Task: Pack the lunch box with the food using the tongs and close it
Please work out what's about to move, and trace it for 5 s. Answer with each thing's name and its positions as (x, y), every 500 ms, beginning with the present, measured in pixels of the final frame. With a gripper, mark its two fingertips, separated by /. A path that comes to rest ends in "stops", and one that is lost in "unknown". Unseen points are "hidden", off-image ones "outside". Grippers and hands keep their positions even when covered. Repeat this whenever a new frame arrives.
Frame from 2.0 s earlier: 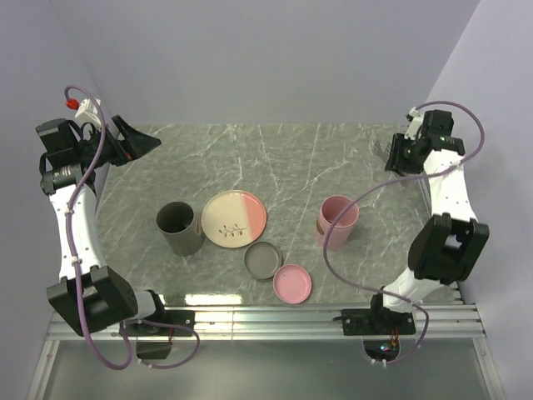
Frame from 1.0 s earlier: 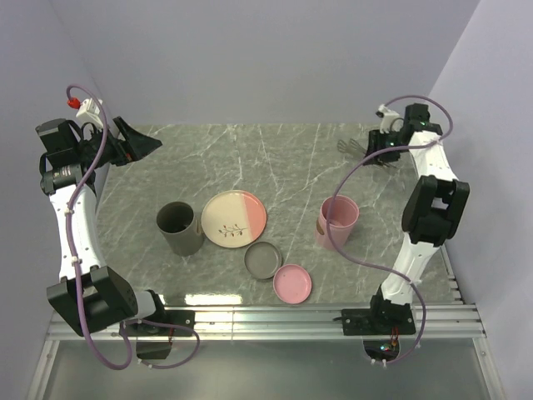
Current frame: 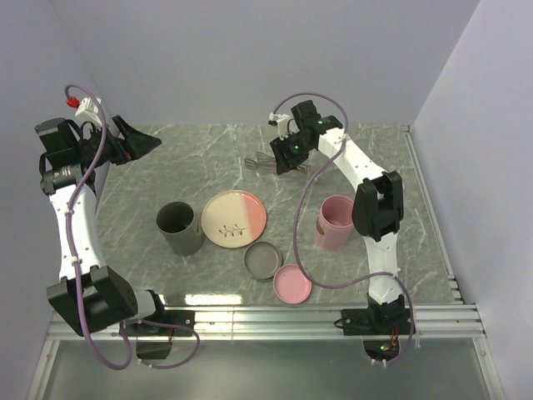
metal tongs: (276, 164) (267, 175) (267, 177) (270, 182) stops
robot's left gripper: (142, 145)/(159, 140) (143, 147)/(160, 142) (144, 150)/(161, 146) (144, 150)/(161, 146) (144, 152)/(162, 148) (141, 150)/(161, 148) (142, 152)/(164, 156) (152, 159)/(171, 166) stops
robot's right gripper: (278, 173)/(286, 167) (267, 186)/(276, 180) (268, 191)/(280, 182) (271, 196)/(285, 185) (270, 196)/(286, 183) (269, 169)/(287, 151) (268, 250)/(277, 223) (266, 270)/(270, 247) (259, 285)/(259, 264) (258, 282)/(259, 269) (247, 274)/(247, 274)

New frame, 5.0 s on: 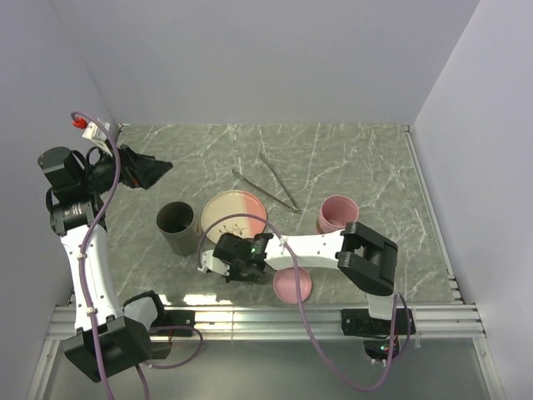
grey lid with brown handle: (255, 263) (230, 214) (243, 137) (233, 140) (225, 145) (218, 153) (216, 156) (209, 160) (191, 176) (172, 213) (173, 217)
robot's left gripper: (154, 158)/(170, 163) (154, 155)/(169, 158) (177, 156)/(187, 165) (189, 147)/(193, 152) (196, 144)/(199, 146) (203, 146)/(206, 149) (205, 147)/(207, 148) (202, 151)/(204, 152) (176, 164)/(180, 166) (168, 199)/(172, 201) (169, 205)/(173, 206)
robot's right gripper: (249, 274)/(249, 274) (224, 230)/(224, 230) (243, 145)/(243, 145) (240, 136)/(240, 136) (227, 145)/(227, 145) (219, 154)/(219, 154) (215, 157)/(215, 157) (216, 159)/(216, 159) (246, 158)/(256, 151) (254, 166)/(267, 154) (256, 166)/(268, 154)

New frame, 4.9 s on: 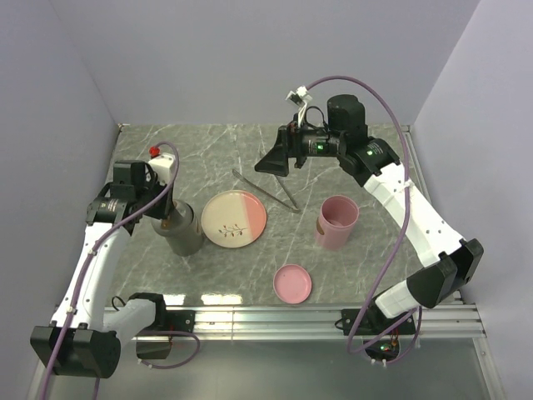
robot's left gripper: (169, 205)/(173, 207) (173, 205)/(177, 207) (175, 207)/(179, 208) (175, 207)/(179, 209) (173, 208)/(184, 214) (168, 211)/(186, 221) (169, 210)/(187, 219) (170, 207)/(190, 218) (154, 177)/(174, 185) (151, 185)/(160, 185) (163, 211)/(170, 211)

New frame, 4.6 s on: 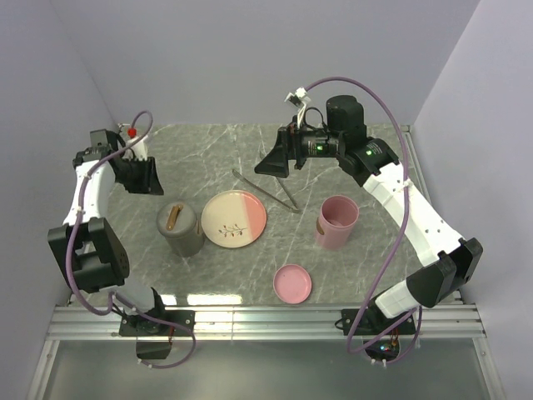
grey lid with brown handle: (176, 218) (179, 222) (188, 231) (200, 241) (201, 242) (201, 242) (203, 242) (217, 244) (237, 245) (248, 242) (248, 242)
grey cylindrical container: (181, 230) (184, 233) (192, 242) (203, 251) (204, 252) (204, 252) (206, 252) (220, 254) (239, 254) (250, 252) (250, 252)
robot's left gripper: (156, 193)/(163, 193) (165, 216)/(171, 216) (175, 228)/(180, 229) (189, 231)/(195, 233) (164, 208)/(170, 219) (166, 229)/(167, 247) (186, 243)/(185, 259) (203, 244)/(202, 259) (221, 239)/(221, 253) (227, 234)/(227, 251) (207, 220)/(210, 239)
robot's right gripper: (255, 168)/(268, 156) (256, 170)/(268, 158) (256, 170)/(268, 158) (256, 170)/(268, 158) (256, 172)/(269, 161) (257, 172)/(270, 161) (257, 172)/(270, 161) (258, 172)/(271, 161) (262, 167)/(277, 157) (276, 157)/(291, 148) (295, 156)/(311, 145)

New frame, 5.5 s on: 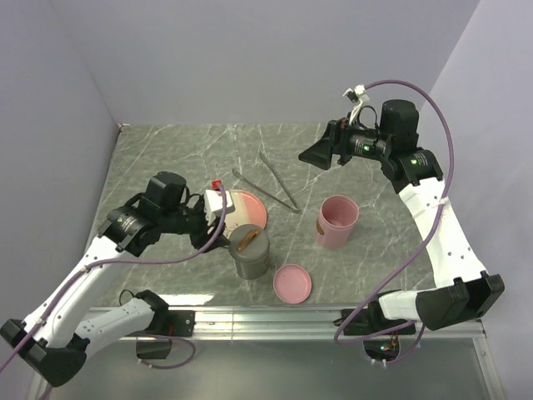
pink lid with brown handle: (292, 283) (292, 283) (292, 283) (292, 283) (292, 283) (292, 283) (292, 283) (292, 283) (296, 284) (309, 277) (310, 212)
robot's left gripper: (224, 224)/(229, 241) (235, 219)/(242, 237) (243, 230)/(248, 248) (246, 233)/(252, 251) (246, 216)/(252, 240) (277, 235)/(267, 263) (290, 296)/(277, 307) (292, 295)/(283, 302) (283, 301)/(279, 305) (305, 295)/(305, 295) (305, 241)/(305, 241)
robot's right gripper: (300, 155)/(316, 146) (301, 154)/(317, 147) (301, 154)/(316, 147) (300, 154)/(316, 147) (301, 154)/(317, 147) (347, 118)/(362, 119) (372, 112)/(383, 116) (379, 109)/(389, 114) (381, 109)/(389, 114) (383, 107)/(392, 112) (410, 85)/(415, 91)

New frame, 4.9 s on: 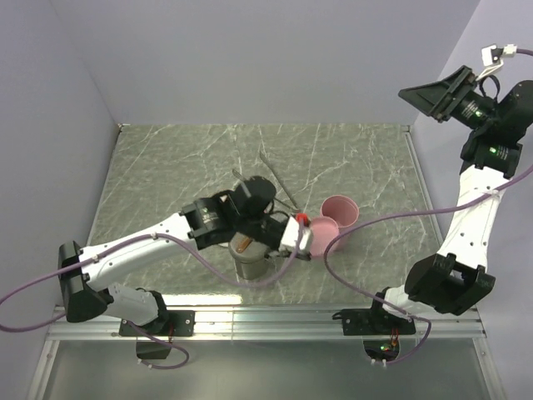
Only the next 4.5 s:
pink lid with brown handle: (320, 236) (283, 147) (252, 106) (240, 102) (241, 104) (238, 108) (239, 108) (240, 107) (239, 111) (271, 107)
robot's left gripper: (311, 259)/(311, 259) (283, 164)/(283, 164) (252, 106)/(252, 106) (236, 92)/(236, 92) (237, 94)/(237, 94) (237, 98)/(237, 98) (237, 99)/(237, 99) (237, 97)/(237, 97) (237, 99)/(237, 99) (226, 111)/(227, 102)
robot's right gripper: (401, 91)/(409, 95) (377, 104)/(380, 111) (323, 114)/(329, 112) (277, 108)/(279, 106) (259, 105)/(259, 106) (248, 110)/(249, 109) (246, 110)/(247, 109) (246, 107)/(246, 107) (245, 109)/(245, 109) (274, 107)/(274, 107)

